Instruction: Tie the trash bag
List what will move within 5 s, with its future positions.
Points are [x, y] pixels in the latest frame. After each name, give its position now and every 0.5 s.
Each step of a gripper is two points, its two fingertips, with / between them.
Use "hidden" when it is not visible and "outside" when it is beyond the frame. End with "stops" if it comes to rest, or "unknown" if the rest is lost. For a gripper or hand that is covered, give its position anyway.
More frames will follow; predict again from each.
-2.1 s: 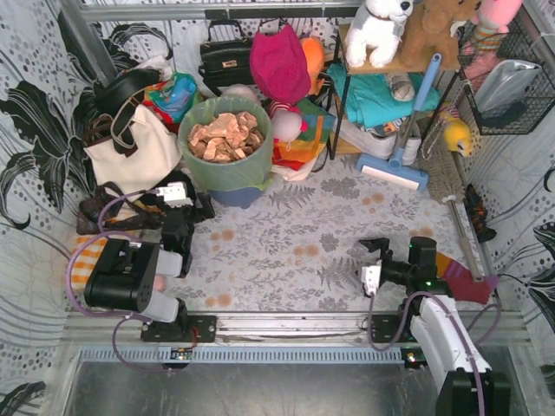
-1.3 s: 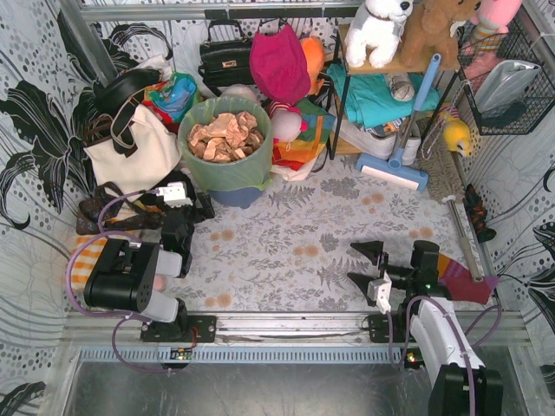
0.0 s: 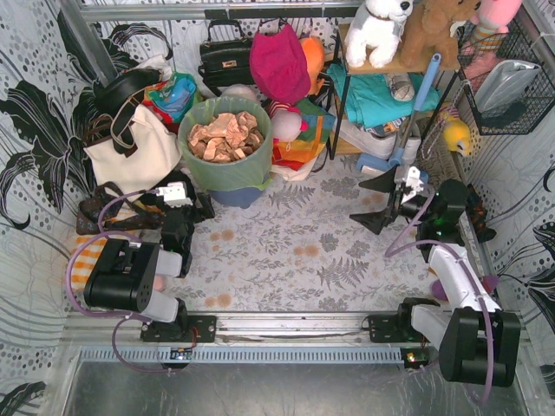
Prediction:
robot's left gripper: [178, 195]/[206, 193] [178, 195]/[206, 193] [178, 195]/[206, 193] [178, 195]/[206, 193] [178, 195]/[206, 193] [162, 177]/[190, 166] [152, 156]/[183, 141] [164, 148]/[194, 139] [169, 141]/[190, 135] [179, 135]/[184, 134] [182, 136]/[182, 136]
robot's right gripper: [349, 214]/[357, 184] [360, 180]/[382, 160] [377, 160]/[405, 154] [385, 141]/[413, 143] [381, 147]/[411, 148] [352, 148]/[381, 146] [314, 141]/[341, 140] [273, 120]/[300, 121] [260, 129]/[277, 131] [264, 132]/[269, 132] [266, 130]/[269, 131]

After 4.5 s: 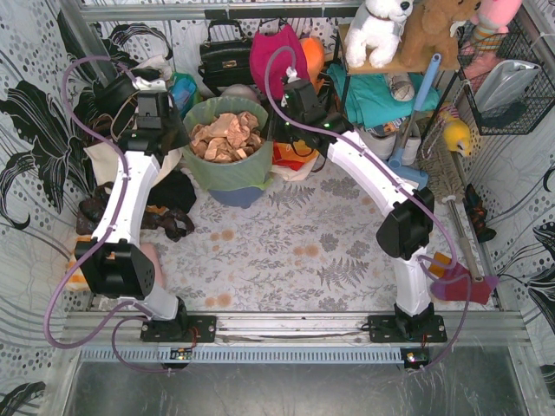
green trash bag with crumpled paper: [227, 144] [230, 146] [245, 150] [285, 171] [297, 204] [298, 218] [300, 223] stops
blue trash bin: [228, 152] [231, 153] [246, 156] [285, 174] [297, 206] [298, 221] [300, 226] stops
robot's left gripper: [178, 135]/[185, 134] [181, 136]/[182, 136] [200, 138]/[200, 138] [240, 162]/[240, 162] [250, 200]/[250, 200] [246, 219]/[249, 219] [231, 204]/[255, 205] [193, 224]/[222, 215] [221, 259]/[245, 252] [244, 263]/[258, 259] [252, 258]/[261, 257]
robot's right gripper: [263, 132]/[269, 132] [266, 130]/[269, 131] [284, 139]/[287, 139] [334, 166]/[336, 166] [345, 197]/[347, 197] [343, 203]/[344, 203] [333, 181]/[360, 182] [363, 166]/[392, 172] [363, 192]/[390, 199] [364, 198]/[389, 205] [365, 197]/[388, 203]

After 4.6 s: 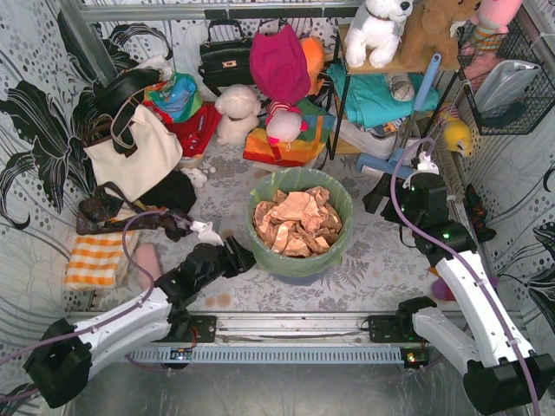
robot's left gripper: [247, 260]/[259, 257] [253, 258]/[262, 257] [259, 255]/[261, 255] [251, 249]/[251, 249] [242, 250]/[245, 249] [251, 254]/[263, 252] [256, 256]/[264, 255] [256, 255]/[258, 255] [255, 248]/[255, 248] [256, 245]/[256, 245] [258, 244]/[258, 244]
robot's right gripper: [364, 198]/[389, 204] [365, 197]/[388, 203] [365, 197]/[388, 204] [366, 202]/[389, 208] [367, 202]/[390, 208] [366, 201]/[390, 208] [365, 201]/[389, 207] [366, 202]/[389, 208] [357, 230]/[377, 239] [344, 248]/[354, 255] [340, 246]/[345, 250]

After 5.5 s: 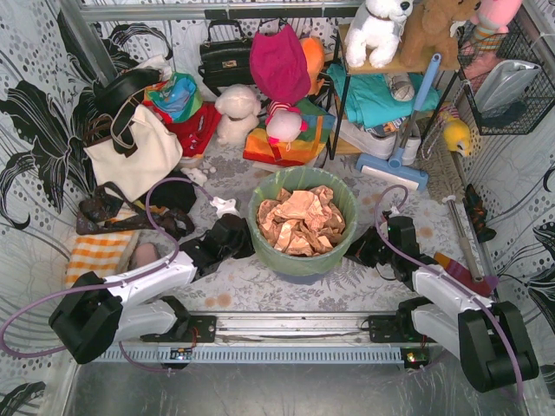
robot's right gripper: [340, 252]/[340, 252] [350, 248]/[350, 249] [338, 254]/[341, 260] [340, 247]/[340, 251] [340, 253]/[340, 253] [352, 246]/[352, 246] [344, 249]/[347, 256] [338, 247]/[340, 255] [342, 244]/[343, 255] [339, 245]/[340, 255] [338, 246]/[338, 249]

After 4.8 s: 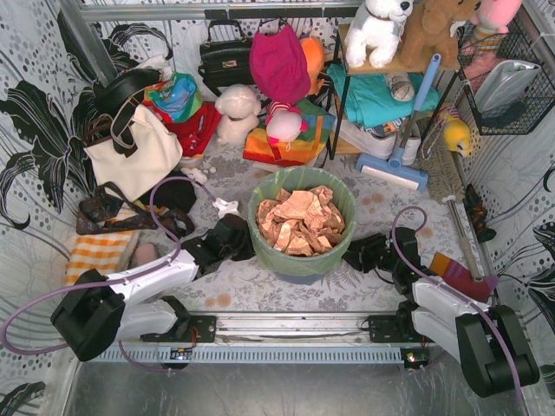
robot's left gripper: [257, 249]/[257, 249] [258, 249]/[258, 249] [255, 249]/[255, 249] [255, 251]/[255, 251] [255, 251]/[255, 251] [243, 248]/[243, 248] [235, 249]/[238, 248] [242, 254]/[258, 251] [243, 257]/[261, 254] [242, 253]/[251, 252] [242, 250]/[242, 250]
robot's right gripper: [338, 245]/[339, 252] [338, 248]/[338, 248] [354, 251]/[354, 251] [359, 253]/[362, 257] [343, 245]/[352, 255] [354, 250]/[354, 250] [356, 248]/[356, 248] [356, 248]/[356, 248] [355, 249]/[355, 249] [357, 246]/[357, 246] [359, 245]/[359, 245]

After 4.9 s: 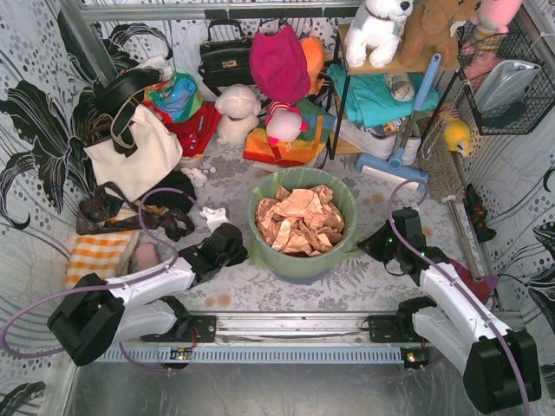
green trash bag with crumpled paper: [303, 223] [304, 223] [305, 222] [306, 222] [306, 222] [305, 222] [304, 220] [304, 213] [305, 209] [306, 210] [306, 217]
robot's left gripper: [244, 251]/[244, 251] [236, 252]/[247, 250] [245, 256]/[263, 254] [248, 258]/[266, 255] [252, 258]/[257, 257] [246, 251]/[246, 251] [241, 228]/[241, 228] [245, 215]/[245, 215] [247, 204]/[247, 204] [259, 205]/[259, 205] [266, 225]/[266, 225]
robot's right gripper: [359, 245]/[359, 245] [359, 246]/[359, 246] [359, 246]/[359, 246] [360, 246]/[360, 246] [361, 245]/[361, 245] [365, 236]/[365, 236] [370, 215]/[370, 215] [366, 200]/[366, 200] [364, 187]/[364, 187] [349, 186]/[349, 186] [346, 202]/[346, 202]

